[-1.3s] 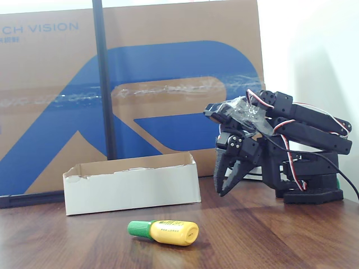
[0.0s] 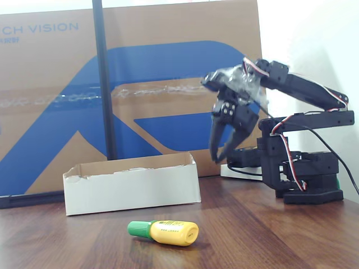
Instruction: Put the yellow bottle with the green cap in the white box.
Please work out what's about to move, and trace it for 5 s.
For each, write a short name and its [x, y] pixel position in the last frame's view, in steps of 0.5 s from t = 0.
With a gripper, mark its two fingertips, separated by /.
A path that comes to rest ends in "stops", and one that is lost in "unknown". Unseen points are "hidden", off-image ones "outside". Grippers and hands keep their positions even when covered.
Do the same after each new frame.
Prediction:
black robot gripper: [214, 160]/[217, 163] [201, 162]/[211, 165] [188, 163]/[204, 167] [175, 164]/[197, 170] [163, 176]/[188, 180] [162, 205]/[188, 202] [145, 210]/[174, 207] [129, 211]/[160, 209] [134, 226]/[162, 220] [139, 241]/[164, 232] [143, 234]/[162, 226]

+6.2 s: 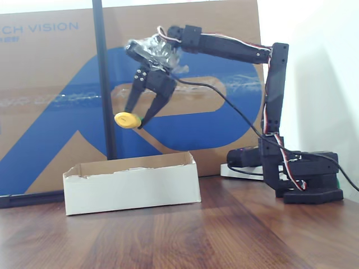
yellow bottle with green cap: [129, 120] [136, 128] [142, 135] hidden hidden hidden hidden hidden hidden hidden hidden
black robot gripper: [126, 118]/[139, 128] [136, 126]/[147, 134] [145, 134]/[155, 140] [147, 138]/[159, 145] [147, 140]/[160, 148] [154, 143]/[163, 150] [161, 146]/[167, 151] [169, 153]/[172, 157] [181, 172]/[184, 175] [198, 184]/[201, 187] [219, 191]/[222, 195]

